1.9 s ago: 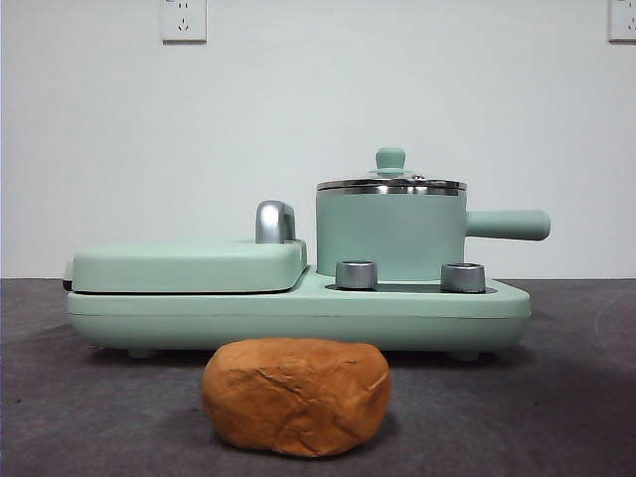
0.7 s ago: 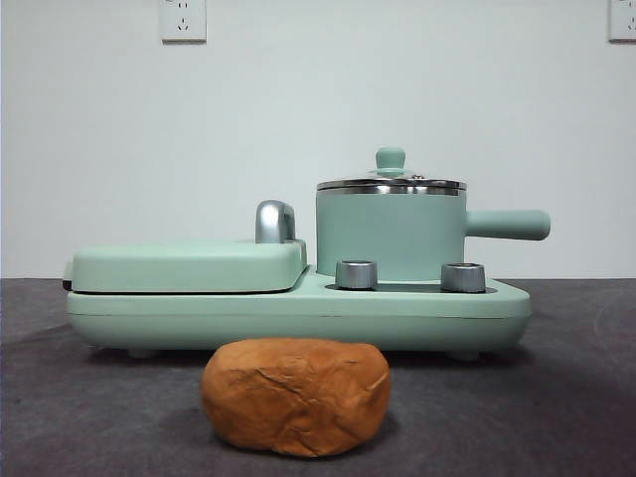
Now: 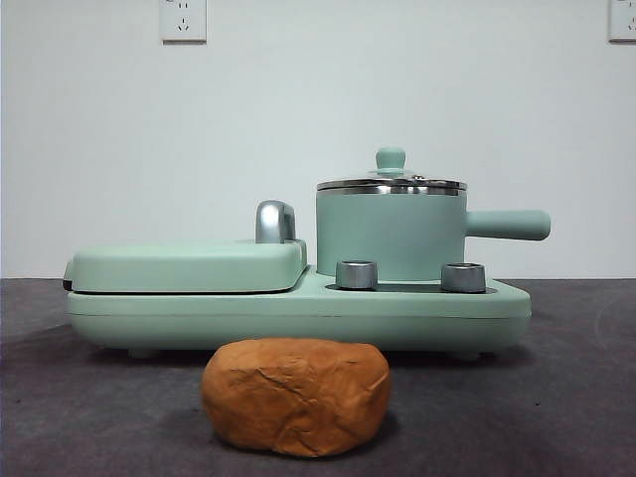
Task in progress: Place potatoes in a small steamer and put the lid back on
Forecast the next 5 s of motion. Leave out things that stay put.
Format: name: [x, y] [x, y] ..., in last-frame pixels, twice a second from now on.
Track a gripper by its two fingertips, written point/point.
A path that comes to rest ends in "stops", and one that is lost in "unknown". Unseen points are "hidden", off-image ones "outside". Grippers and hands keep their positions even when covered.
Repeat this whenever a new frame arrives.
glass pot lid with green knob: [392, 176] [392, 176] [392, 176] [392, 176] [392, 176] [392, 176] [392, 176] [392, 176] [392, 176] [390, 166] [359, 96]
left gripper: outside outside [38, 61]/[48, 53] [99, 36]/[125, 25] [221, 72]/[251, 57] [305, 106]/[335, 93] [354, 130]/[384, 122] [373, 155]/[405, 149] [392, 164]/[409, 159] [398, 150]/[406, 146] [367, 71]/[376, 66]
right gripper: outside outside [625, 59]/[632, 66] [623, 56]/[631, 64] [620, 52]/[627, 59] [619, 52]/[626, 59] [616, 47]/[623, 54] stops

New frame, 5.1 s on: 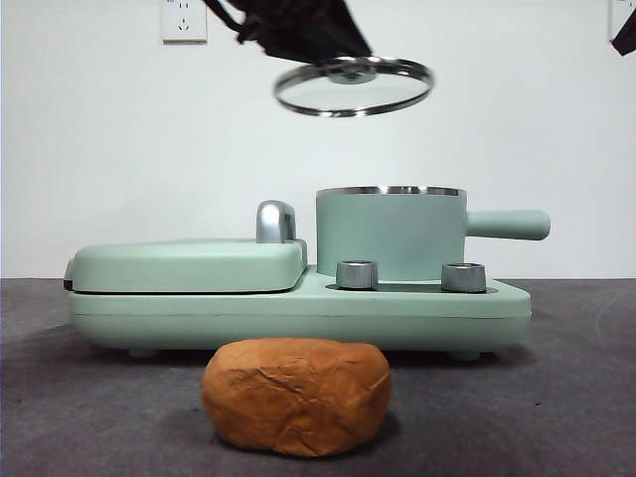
glass pot lid with green knob: [354, 84] [289, 50] [242, 50] [151, 58] [87, 25] [60, 17] [57, 16] [57, 16] [57, 16] [56, 16] [77, 21]
orange-brown potato: [296, 397] [296, 397] [296, 397] [296, 397] [296, 397] [298, 387] [341, 191] [382, 97] [382, 151] hidden hidden
left gripper: [362, 59]/[371, 54] [290, 22]/[302, 20] [243, 19]/[256, 17] [156, 23]/[171, 20] outside outside outside outside outside outside outside
right gripper: [614, 46]/[621, 53] [578, 80]/[595, 96] [510, 161]/[525, 173] [400, 253]/[411, 262] [322, 364]/[346, 352] [314, 397]/[350, 373] [347, 188]/[396, 185] [380, 90]/[426, 92] [380, 150]/[418, 145] [378, 209]/[412, 202] [422, 177]/[458, 173]

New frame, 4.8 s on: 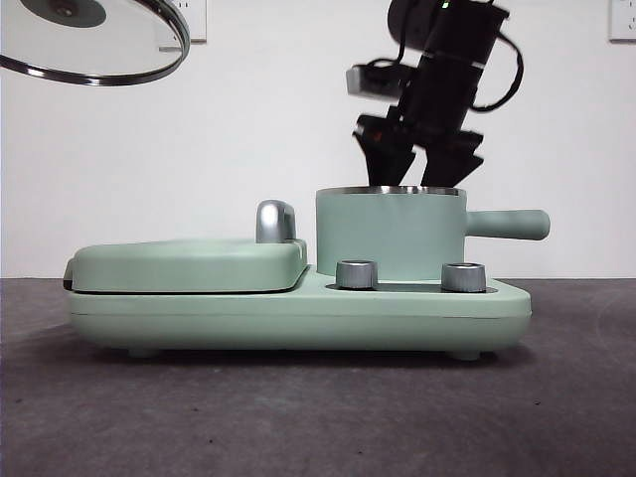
glass pot lid with green knob: [57, 16] [111, 31] [167, 47] [277, 92] [368, 95] [380, 139] [389, 170] [389, 175] stops
left gripper: outside outside [175, 18]/[188, 15] [283, 68]/[296, 62] [372, 73]/[382, 67] [386, 121]/[396, 115] [396, 156]/[405, 150] [397, 163]/[406, 157] stops
right gripper: [378, 216]/[419, 210] [499, 111]/[523, 109] [616, 10]/[623, 13] outside outside outside outside outside outside outside outside

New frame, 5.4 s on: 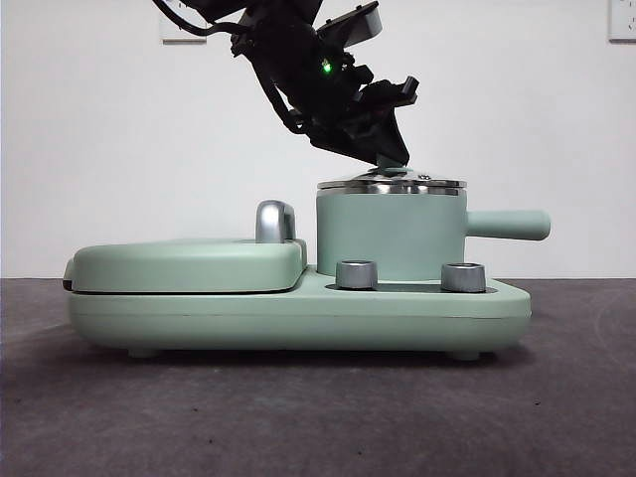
left gripper: [399, 166]/[408, 160] [400, 165]/[409, 159] [365, 127]/[405, 116] [220, 86]/[264, 57] outside outside outside outside outside outside outside

